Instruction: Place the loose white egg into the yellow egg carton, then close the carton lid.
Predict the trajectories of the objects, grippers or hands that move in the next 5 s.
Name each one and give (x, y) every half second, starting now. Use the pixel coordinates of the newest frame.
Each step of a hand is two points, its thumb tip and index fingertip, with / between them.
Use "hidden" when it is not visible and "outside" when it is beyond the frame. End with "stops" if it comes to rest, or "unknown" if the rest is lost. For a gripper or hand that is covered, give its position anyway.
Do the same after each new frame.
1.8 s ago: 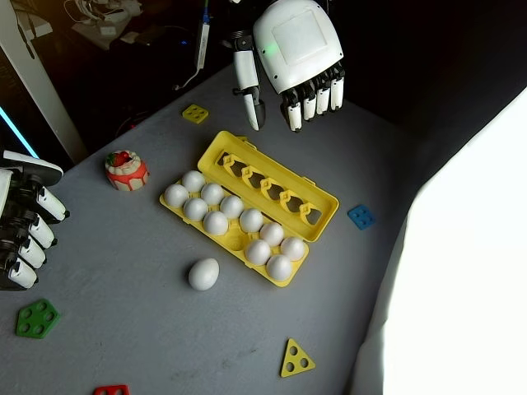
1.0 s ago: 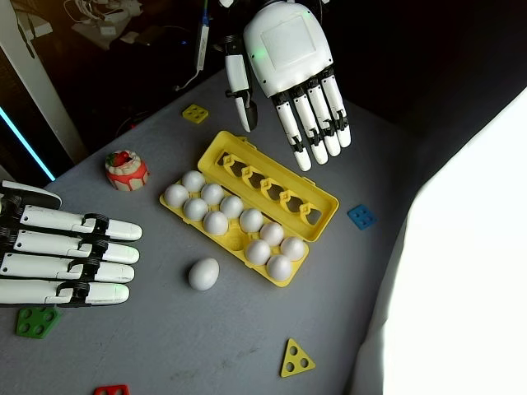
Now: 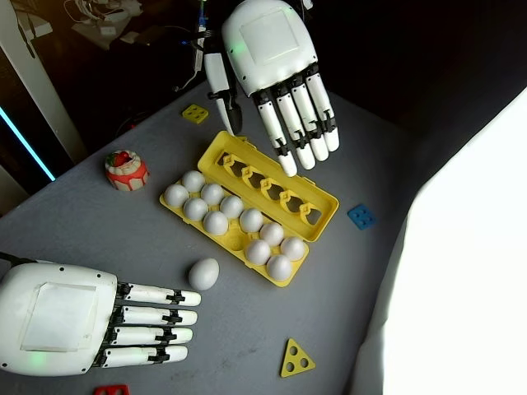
white egg: (203, 274) (203, 274) (203, 274) (203, 274) (203, 274) (203, 274) (203, 274) (203, 274) (203, 274) (209, 265) (220, 251)
left robot hand: (99, 286)/(199, 299) (132, 268)/(213, 279) (160, 258)/(225, 268) (179, 260)/(239, 269) (188, 263)/(245, 274) (187, 266)/(241, 278) (187, 267)/(239, 280) (190, 268)/(241, 282) (193, 267)/(238, 282) (200, 258)/(243, 275) (209, 246)/(254, 264)
right robot hand: (235, 134)/(292, 174) (240, 132)/(301, 169) (245, 131)/(309, 165) (251, 130)/(318, 162) (254, 131)/(322, 162) (261, 131)/(332, 157) (264, 130)/(336, 155) (251, 131)/(318, 163) (246, 132)/(312, 165) (239, 132)/(302, 165) (228, 132)/(287, 165)

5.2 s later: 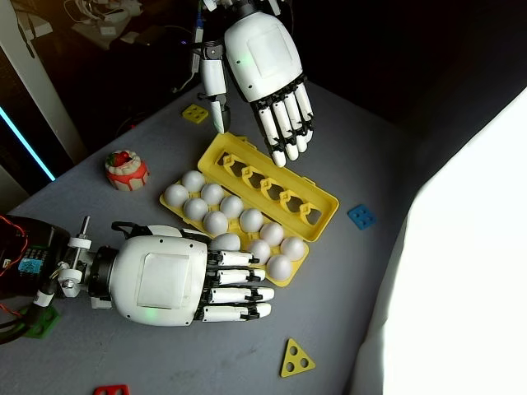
white egg: (224, 246) (232, 222) (242, 230) (240, 225) (240, 223) (236, 238) stops
left robot hand: (212, 241)/(258, 260) (221, 217)/(265, 239) (231, 222)/(273, 249) (229, 218)/(272, 244) (229, 216)/(270, 241) (228, 203)/(286, 248) (213, 210)/(282, 262) (175, 247)/(247, 298) (124, 267)/(197, 319) (99, 269)/(174, 320) (98, 261)/(173, 310)
right robot hand: (223, 132)/(281, 165) (221, 134)/(279, 166) (222, 134)/(282, 167) (225, 134)/(283, 166) (225, 134)/(283, 167) (229, 135)/(288, 166) (241, 137)/(298, 165) (268, 141)/(317, 161) (279, 149)/(307, 164) (278, 161)/(299, 173) (276, 168)/(295, 177)

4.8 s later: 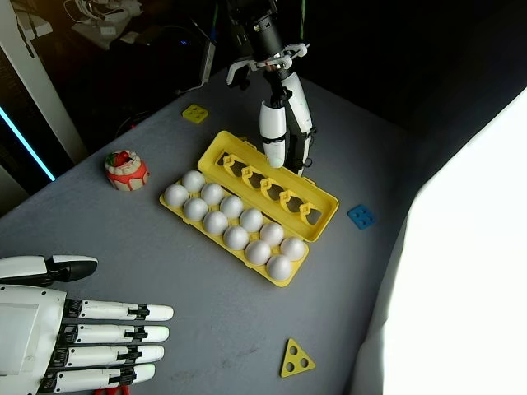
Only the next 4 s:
white egg: (236, 238) (236, 238) (226, 246) (219, 252) (213, 257) hidden hidden hidden hidden
yellow egg carton: (249, 209) (249, 209) (242, 216) (233, 225) (223, 237) (218, 244) stops
left robot hand: (97, 263)/(172, 313) (99, 258)/(175, 305) (100, 255)/(176, 302) (100, 254)/(176, 301) (100, 254)/(176, 301) (102, 252)/(177, 300) (101, 252)/(176, 300) (101, 252)/(175, 300) (104, 253)/(146, 299)
right robot hand: (277, 167)/(296, 177) (274, 170)/(294, 177) (267, 174)/(287, 181) (238, 176)/(267, 194) (185, 177)/(227, 208) (141, 183)/(185, 215) (128, 187)/(177, 222) (152, 176)/(204, 213) (182, 157)/(221, 181)

